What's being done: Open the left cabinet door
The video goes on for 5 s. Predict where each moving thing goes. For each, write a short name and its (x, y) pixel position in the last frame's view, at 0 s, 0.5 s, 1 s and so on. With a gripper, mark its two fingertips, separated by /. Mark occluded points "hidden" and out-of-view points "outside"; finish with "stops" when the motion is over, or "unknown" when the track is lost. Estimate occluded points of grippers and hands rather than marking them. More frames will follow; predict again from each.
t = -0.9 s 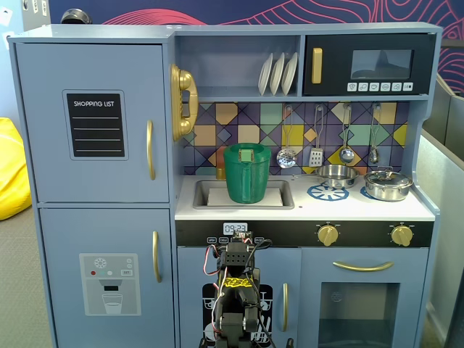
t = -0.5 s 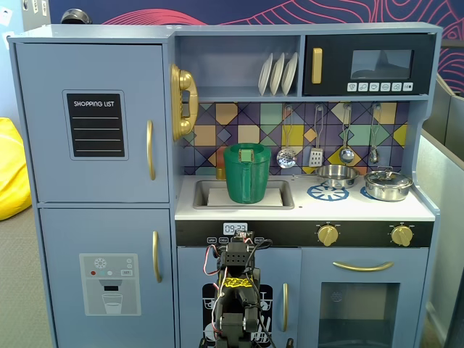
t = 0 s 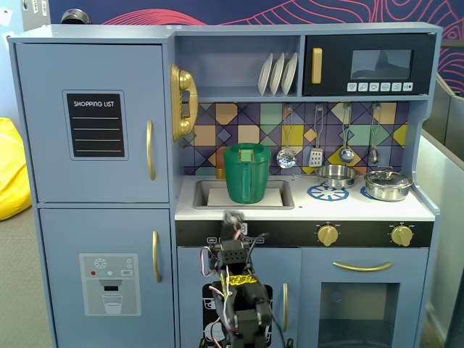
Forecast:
blue cabinet door with shopping list: (96, 123) (96, 123) (96, 123) (95, 125) (92, 127) (89, 129) (88, 130) (83, 131) (68, 136) stops
gripper: (232, 275)/(230, 275) (184, 189)/(179, 190) (161, 160)/(151, 163) (149, 152)/(139, 156) (115, 161)/(106, 166) (132, 165)/(124, 171) (194, 178)/(184, 179) (152, 178)/(143, 182) (115, 184)/(108, 190) (219, 232)/(213, 232) (254, 307)/(253, 307)

